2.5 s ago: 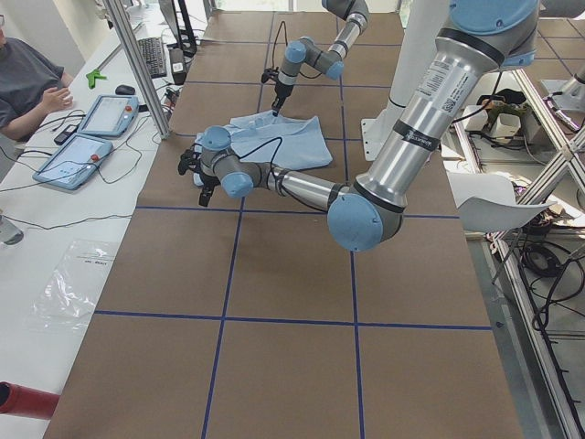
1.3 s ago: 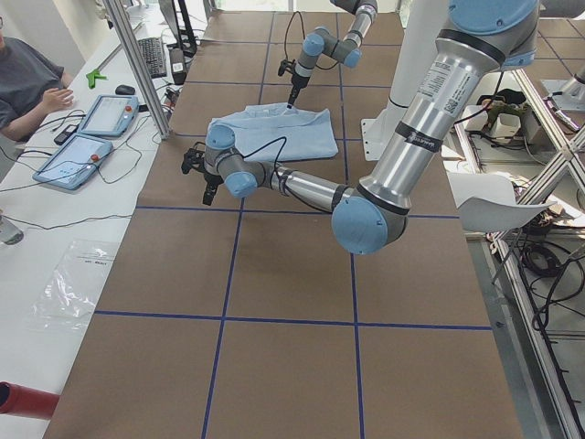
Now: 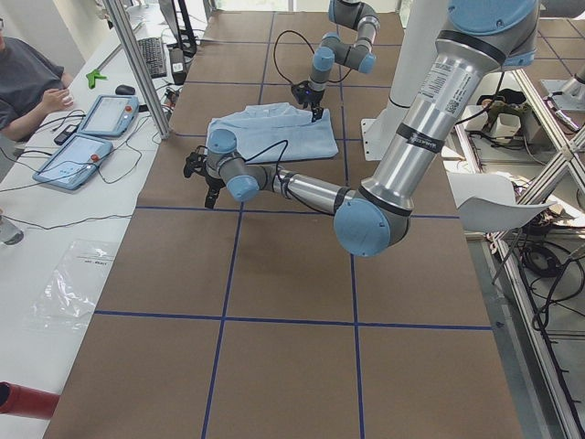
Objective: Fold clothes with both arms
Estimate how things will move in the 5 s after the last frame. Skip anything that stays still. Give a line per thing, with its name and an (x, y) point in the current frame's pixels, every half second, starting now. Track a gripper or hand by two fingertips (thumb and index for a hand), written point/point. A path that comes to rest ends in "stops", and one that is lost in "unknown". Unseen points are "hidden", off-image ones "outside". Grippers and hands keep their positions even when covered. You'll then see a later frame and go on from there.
robot's left gripper: (211, 207)/(218, 187) (211, 207)/(219, 187) (211, 207)/(219, 187) (211, 207)/(219, 187) (211, 207)/(219, 187) (211, 207)/(219, 187) (211, 206)/(218, 186) (211, 205)/(218, 185) (211, 204)/(218, 184) (240, 182)/(245, 162) (290, 160)/(291, 141)
robot's right gripper: (314, 122)/(306, 110) (312, 119)/(310, 117) (316, 122)/(313, 118) (316, 122)/(313, 118) (317, 123)/(313, 118) (313, 119)/(313, 119) (310, 110)/(310, 110) (317, 109)/(316, 108) (319, 111)/(315, 99) (303, 101)/(300, 89) (297, 94)/(295, 84)

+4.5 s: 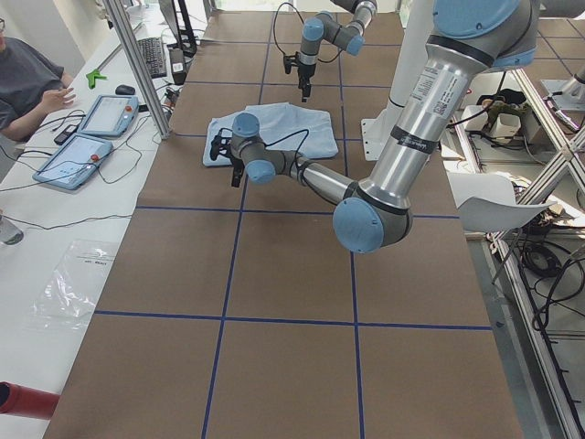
robot's left gripper: (239, 182)/(244, 162) (289, 160)/(290, 141) (316, 159)/(314, 141) (324, 159)/(322, 144) (329, 158)/(327, 147) (329, 150)/(329, 149) stops
robot's right gripper: (303, 101)/(300, 89) (297, 94)/(295, 84) (297, 93)/(295, 83) (297, 93)/(295, 83) (297, 93)/(295, 83) (297, 93)/(295, 83) (303, 99)/(308, 91) (319, 114)/(329, 107) (322, 123)/(334, 116) (322, 125)/(331, 120) (324, 124)/(328, 122)

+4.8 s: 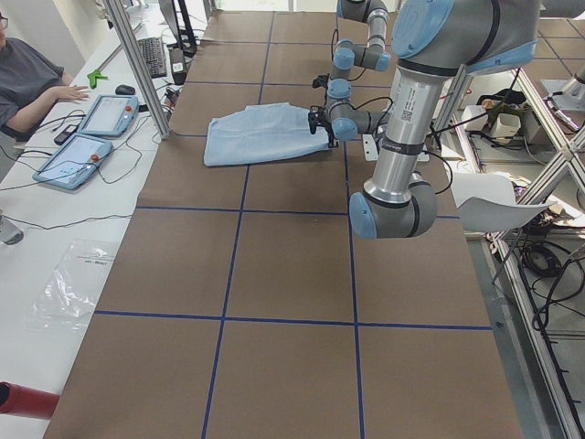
light blue shirt: (269, 134) (269, 134) (271, 133) (279, 132) (286, 131) (280, 131) (274, 131) (271, 131) stops
person's hand: (76, 86)/(88, 88) (71, 87)/(79, 92) (71, 87)/(76, 94) (80, 88)/(90, 92) (89, 89)/(102, 91) (79, 89)/(92, 91) (69, 89)/(82, 92) (62, 91)/(74, 94) (57, 94)/(67, 97) (67, 91)/(80, 93) (71, 89)/(86, 92)
robot's left gripper: (331, 147)/(331, 147) (331, 147)/(331, 147) (333, 141)/(333, 141) (343, 124)/(343, 124) (334, 121)/(334, 121) (294, 121)/(294, 120) (262, 128)/(262, 128) (248, 144)/(248, 143) (246, 149)/(246, 148) (244, 143)/(245, 140) (246, 150)/(248, 135)
robot's right gripper: (322, 125)/(330, 120) (325, 123)/(326, 123) (328, 115)/(329, 115) (346, 98)/(347, 98) (330, 97)/(330, 97) (299, 94)/(299, 94) (270, 97)/(270, 97) (251, 111)/(251, 111) (249, 115)/(249, 115) (246, 115)/(252, 109) (248, 103)/(255, 94)

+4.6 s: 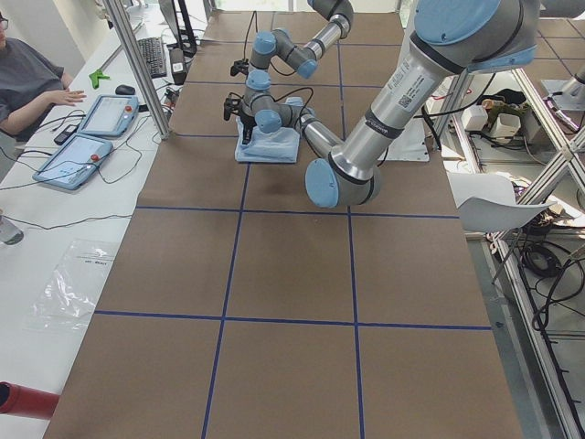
person's hand: (69, 90)/(84, 92) (72, 89)/(86, 92) (74, 89)/(88, 92) (67, 89)/(82, 92) (52, 91)/(67, 95) (63, 90)/(78, 93) (81, 87)/(96, 90) (85, 86)/(100, 89) (83, 86)/(98, 89) (63, 90)/(78, 93) (66, 90)/(81, 93)
robot's left gripper: (245, 143)/(246, 138) (247, 152)/(250, 135) (244, 157)/(247, 141) (236, 157)/(239, 143) (229, 155)/(232, 141) (226, 160)/(232, 143) (226, 162)/(233, 145) stops
robot's right gripper: (245, 112)/(252, 104) (248, 102)/(255, 92) (249, 102)/(256, 92) (250, 102)/(256, 93) (249, 105)/(256, 95) (243, 115)/(247, 104) (243, 122)/(244, 112) (244, 124)/(243, 114) (242, 124)/(240, 115) (241, 125)/(240, 120) (241, 122)/(241, 122)

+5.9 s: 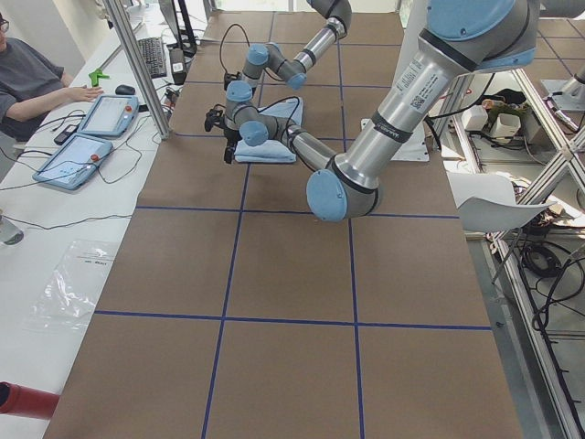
person's hand: (87, 86)/(101, 89) (93, 83)/(107, 85) (76, 86)/(92, 89) (62, 89)/(77, 92) (54, 92)/(70, 94) (62, 90)/(78, 92) (72, 88)/(87, 91) (65, 89)/(81, 92) (59, 90)/(75, 93) (53, 90)/(70, 94) (66, 89)/(81, 92)
robot's left gripper: (229, 163)/(235, 146) (236, 158)/(243, 141) (241, 166)/(253, 149) (242, 200)/(258, 183) (250, 243)/(264, 220) (261, 272)/(275, 245) (271, 302)/(283, 272) (271, 306)/(283, 275) stops
robot's right gripper: (238, 121)/(238, 115) (236, 104)/(237, 92) (240, 69)/(238, 59) (259, 37)/(255, 29) (289, 16)/(287, 8) (299, 10)/(298, 2) stops

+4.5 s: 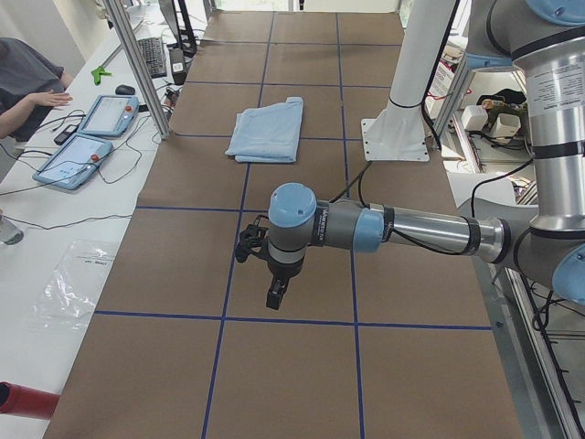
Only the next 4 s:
person's hand: (53, 91)/(69, 94) (65, 89)/(81, 92) (76, 87)/(92, 89) (87, 85)/(102, 87) (93, 83)/(106, 86) (91, 83)/(101, 85) (89, 83)/(96, 84) (85, 78)/(91, 77) (77, 68)/(86, 66)

